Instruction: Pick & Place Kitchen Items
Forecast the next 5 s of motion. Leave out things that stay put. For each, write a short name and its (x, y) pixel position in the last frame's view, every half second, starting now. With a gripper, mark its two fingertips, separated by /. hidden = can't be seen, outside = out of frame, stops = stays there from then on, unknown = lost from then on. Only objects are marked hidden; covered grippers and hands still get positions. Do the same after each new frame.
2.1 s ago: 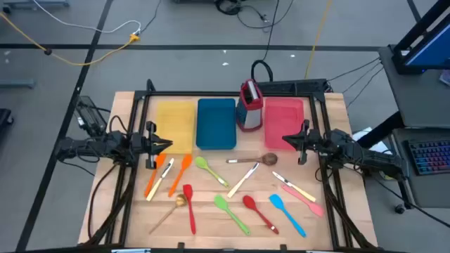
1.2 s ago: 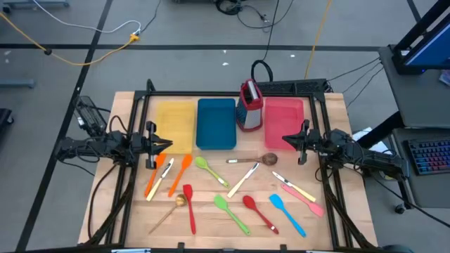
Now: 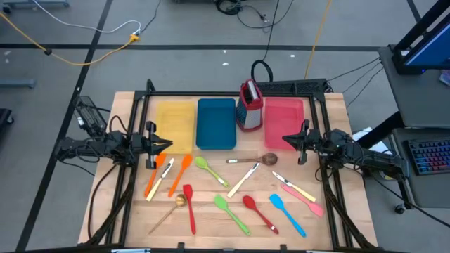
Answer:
robot's left gripper: (173, 141)/(173, 143) (173, 141)/(173, 143) (173, 141)/(173, 143) (173, 141)/(173, 143) (173, 141)/(173, 143) (173, 141)/(173, 143) (172, 136)/(172, 138) (171, 133)/(172, 134) (172, 133)/(173, 139) (175, 130)/(176, 137) (188, 131)/(189, 138)
robot's right gripper: (282, 140)/(282, 140) (282, 140)/(282, 140) (282, 140)/(282, 140) (282, 140)/(282, 140) (282, 140)/(282, 140) (282, 140)/(282, 140) (282, 140)/(282, 140) (282, 140)/(282, 140) (283, 138)/(283, 138) (290, 131)/(290, 131) (286, 134)/(287, 130)

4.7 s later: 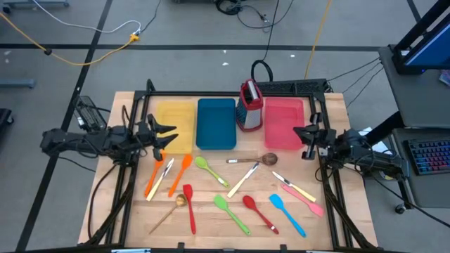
cream-handled knife: (160, 180) (160, 180) (160, 180) (160, 180) (160, 180) (162, 180) (166, 180) (168, 179) (161, 171) (168, 150) (173, 130)
robot's left gripper: (178, 127)/(179, 134) (193, 135)/(194, 142) (184, 156)/(186, 162) (165, 175)/(169, 180) (157, 181)/(161, 186) (157, 183)/(161, 188) (160, 185)/(161, 186) (159, 181)/(161, 183) (154, 174)/(156, 176) (161, 153)/(163, 156) (168, 130)/(170, 132)
robot's right gripper: (291, 131)/(291, 130) (283, 137)/(284, 130) (281, 138)/(282, 131) stops

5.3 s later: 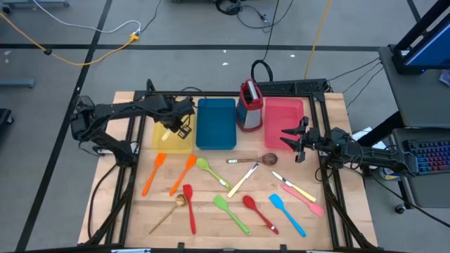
cream-handled knife: (177, 121) (177, 125) (176, 126) (175, 127) (174, 127) (174, 127) (174, 129) stops
robot's left gripper: (172, 125)/(174, 127) (173, 129)/(175, 131) (170, 130)/(172, 131) (168, 132)/(170, 133) (169, 131)/(172, 133) (171, 129)/(175, 132) (174, 125)/(177, 127) (184, 112)/(187, 114) (193, 108)/(195, 112) stops
robot's right gripper: (280, 140)/(280, 134) (279, 140)/(280, 134) (278, 141)/(279, 135) (277, 142)/(278, 136) (277, 142)/(278, 136) (277, 142)/(278, 136) (276, 144)/(277, 138) (274, 154)/(272, 148) (250, 170)/(249, 163) (240, 189)/(237, 183) (239, 187)/(236, 182)

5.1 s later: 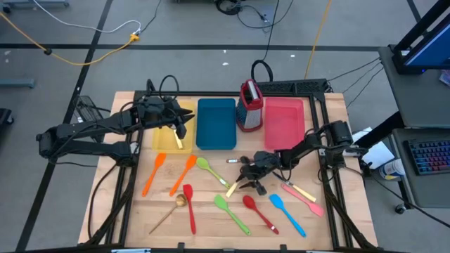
cream-handled knife: (240, 179) (240, 178) (241, 178) (242, 179) (240, 174) (238, 168) (238, 163) (237, 161) (236, 161) (236, 160) (233, 156)
robot's left gripper: (192, 111)/(194, 114) (192, 112)/(194, 115) (192, 112)/(194, 115) (195, 119)/(196, 122) (207, 146)/(206, 151) (219, 151)/(218, 160) (227, 157)/(227, 165) (228, 160)/(228, 168) (228, 160)/(228, 163) (227, 159)/(228, 162) (226, 155)/(227, 158)
robot's right gripper: (238, 187)/(235, 181) (238, 183)/(235, 177) (241, 182)/(238, 177) (240, 181)/(239, 180) (238, 185)/(237, 183) (235, 168)/(235, 167) (235, 164)/(235, 162) (234, 162)/(234, 160) (234, 161)/(234, 159) (233, 161)/(233, 158) (231, 161)/(231, 155)

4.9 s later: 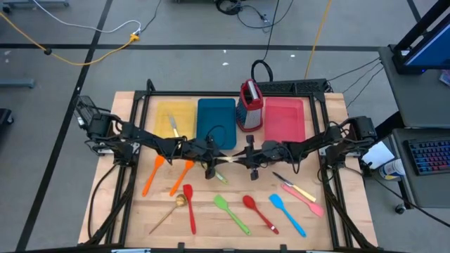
cream-handled knife: (236, 159) (222, 145) (201, 127) (177, 122) (176, 127) stops
robot's left gripper: (227, 157)/(227, 160) (218, 146)/(219, 150) (192, 129)/(194, 132) (171, 126)/(174, 128) (171, 131)/(175, 133) (173, 132)/(177, 133) (172, 129)/(179, 133) (175, 129)/(182, 133) (192, 134)/(197, 140) (198, 138)/(202, 145) (201, 133)/(206, 141)
robot's right gripper: (232, 161)/(232, 156) (234, 160)/(233, 154) (240, 165)/(239, 158) (240, 165)/(239, 159) (240, 165)/(239, 159) (240, 165)/(239, 159) (240, 165)/(239, 159) (240, 165)/(239, 159) (240, 164)/(239, 158) (240, 165)/(240, 159) (262, 173)/(263, 166)

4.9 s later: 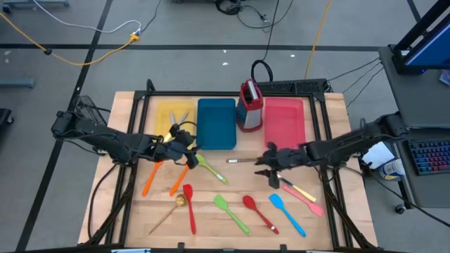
cream-handled knife: (295, 186) (295, 186) (294, 186) (294, 186) (292, 181) (284, 174) (264, 163) (250, 155) (243, 148) (240, 145) (239, 145)
robot's left gripper: (199, 136)/(204, 144) (205, 120)/(210, 127) (202, 113)/(208, 120) (201, 113)/(207, 120) (201, 114)/(207, 121) (203, 117)/(208, 124) (209, 127)/(212, 135) (211, 132)/(213, 141) (228, 144)/(230, 153) (237, 147)/(237, 156) (241, 142)/(242, 151)
robot's right gripper: (255, 172)/(255, 165) (292, 186)/(294, 180) (299, 191)/(302, 185) (298, 192)/(301, 186) (299, 187)/(299, 186) (289, 176)/(290, 175) (261, 163)/(262, 161) (246, 153)/(246, 150) (239, 146)/(240, 143) stops

